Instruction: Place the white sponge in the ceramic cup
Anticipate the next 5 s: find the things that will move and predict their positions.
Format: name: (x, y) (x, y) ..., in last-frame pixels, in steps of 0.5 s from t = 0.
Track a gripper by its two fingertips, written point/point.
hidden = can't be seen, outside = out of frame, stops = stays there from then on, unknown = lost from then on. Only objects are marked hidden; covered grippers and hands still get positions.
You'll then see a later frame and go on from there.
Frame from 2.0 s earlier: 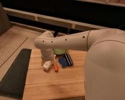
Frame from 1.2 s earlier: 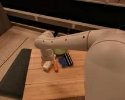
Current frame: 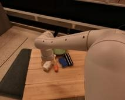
robot's right gripper: (43, 66)/(56, 65) (45, 62)/(57, 60) (50, 54)/(60, 49) (54, 57)/(64, 52) (58, 58)/(67, 54) (57, 61)/(66, 57) (57, 61)/(66, 58) (59, 63)/(68, 58) (60, 64)/(68, 59) (58, 64)/(66, 60) (60, 65)/(66, 61)

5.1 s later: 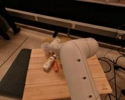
blue sponge: hidden hidden hidden (62, 61) (59, 59) (55, 50) (51, 44) (51, 43) (47, 40) (45, 41) (43, 41)
robot's right gripper: (61, 64)/(66, 61) (63, 63)/(63, 62) (62, 62)/(63, 62) (61, 60)/(61, 60) (57, 59)/(57, 59) (53, 49)/(54, 49) (50, 45)/(51, 45) (51, 44)/(51, 43) (48, 41)/(48, 40) (39, 39)/(39, 38) (42, 42)/(42, 41)

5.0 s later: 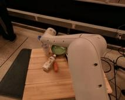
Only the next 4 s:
blue sponge: (43, 41) (42, 41) (42, 41) (42, 42) (43, 43) (43, 43) (44, 45) (45, 46) (46, 47)
robot's right gripper: (42, 42)/(42, 41) (41, 41)/(42, 41) (41, 42)/(41, 41) (41, 43)/(41, 42) (41, 43)/(42, 43) (41, 45)/(43, 42) (39, 48)/(45, 41) stops

